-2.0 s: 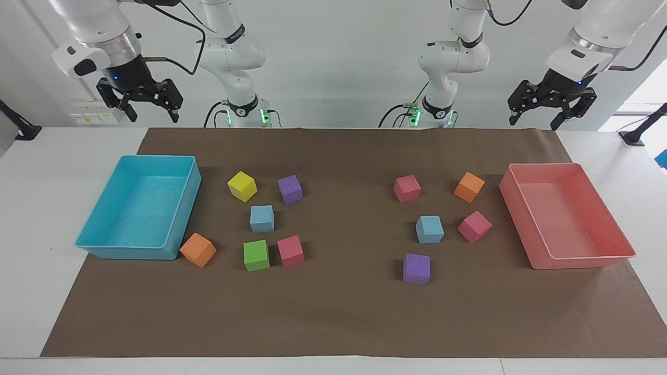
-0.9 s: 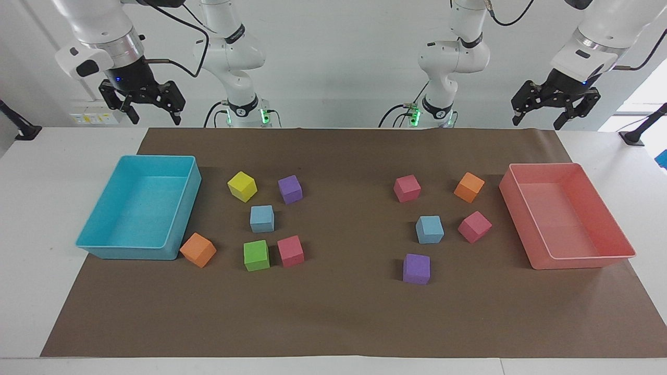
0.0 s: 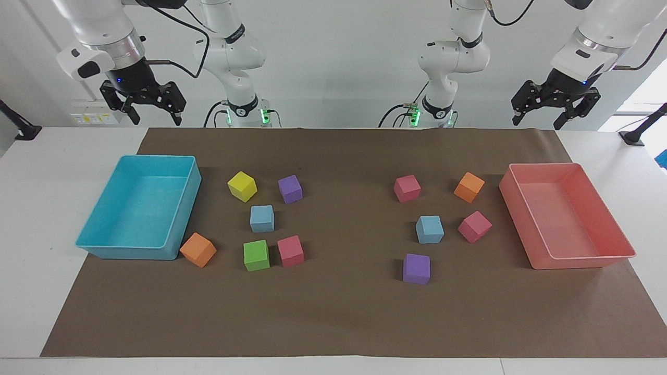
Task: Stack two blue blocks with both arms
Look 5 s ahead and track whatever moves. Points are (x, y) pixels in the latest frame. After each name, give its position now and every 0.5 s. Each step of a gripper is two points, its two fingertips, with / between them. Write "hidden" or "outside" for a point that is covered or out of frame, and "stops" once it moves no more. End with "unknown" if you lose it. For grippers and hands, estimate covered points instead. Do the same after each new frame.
robot's right gripper: (139, 121)/(177, 123) (139, 121)/(177, 122) (149, 135)/(186, 136) (198, 175)/(232, 174) (223, 203)/(255, 202) (236, 211)/(266, 210) (251, 217)/(279, 213) (247, 218)/(275, 214) stops

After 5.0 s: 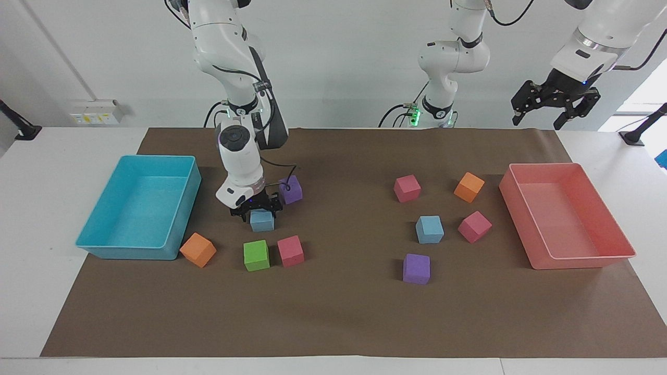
blue block: (263, 218) (261, 218) (259, 216) (285, 214) (324, 215) (350, 217) stops
robot's right gripper: (246, 220)/(273, 217) (253, 221)/(271, 220) (251, 220)/(270, 219) (267, 212)/(287, 209) (320, 219)/(339, 217) (339, 220)/(357, 218) (345, 223)/(363, 221) (343, 224)/(361, 222) (342, 224)/(361, 223) (329, 218)/(358, 217) (310, 211)/(341, 209)

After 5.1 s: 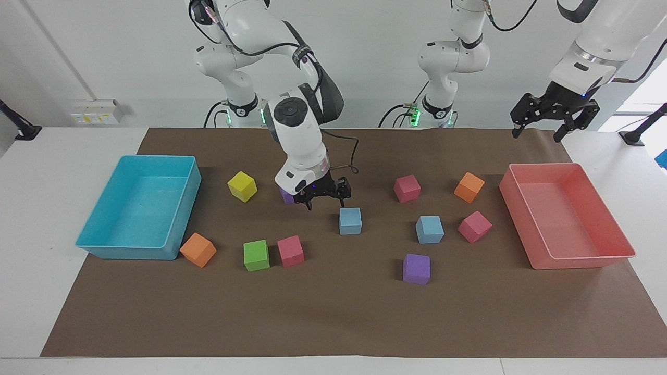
blue block: (429, 229) (429, 229) (429, 229) (429, 229) (429, 229) (429, 229) (429, 229) (431, 230) (433, 229) (419, 218) (389, 216)
robot's left gripper: (518, 134)/(557, 138) (488, 171)/(526, 174) (453, 198)/(486, 200) (433, 215)/(464, 216) (423, 225)/(453, 227) (417, 228)/(446, 230) (417, 229)/(445, 230) (421, 231)/(439, 231) (423, 230)/(440, 231) (412, 216)/(431, 216) (378, 217)/(397, 217)
robot's right gripper: (311, 209)/(341, 206) (308, 215)/(334, 205) (317, 216)/(326, 210) (322, 215)/(322, 215) (326, 218)/(326, 218) stops

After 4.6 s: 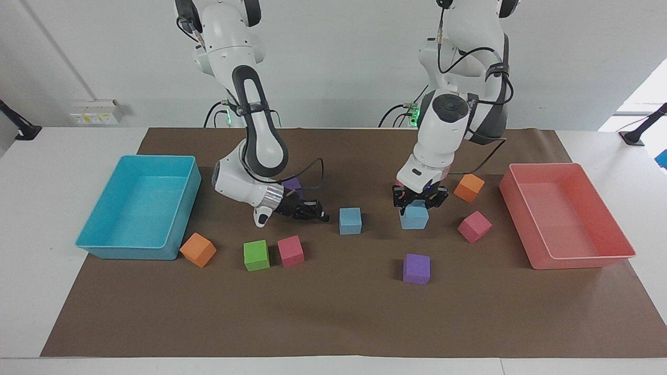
blue block: (414, 215) (380, 216) (358, 212) (351, 211) stops
robot's left gripper: (404, 214)/(423, 215) (370, 216)/(389, 216) (348, 212)/(366, 212) (341, 211)/(359, 211) (341, 213)/(359, 212) (341, 213)/(359, 211) (341, 212)/(359, 211) (336, 210)/(364, 209) (337, 204)/(367, 203) (376, 189)/(407, 188) (443, 175)/(476, 177)

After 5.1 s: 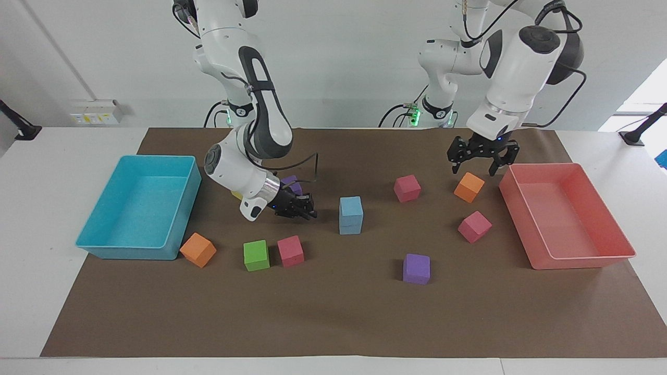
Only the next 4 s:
robot's left gripper: (458, 171)/(492, 173) (495, 147)/(533, 150) (498, 146)/(537, 149) (511, 144)/(549, 146) (508, 142)/(546, 144) (507, 140)/(544, 143) (505, 131)/(542, 134) stops
robot's right gripper: (309, 218)/(314, 216) (261, 220)/(283, 214) (222, 200)/(252, 198) (181, 185)/(210, 190) (146, 166)/(176, 172) (130, 143)/(165, 147) (134, 123)/(174, 125) (142, 114)/(182, 114) (142, 114)/(182, 114)

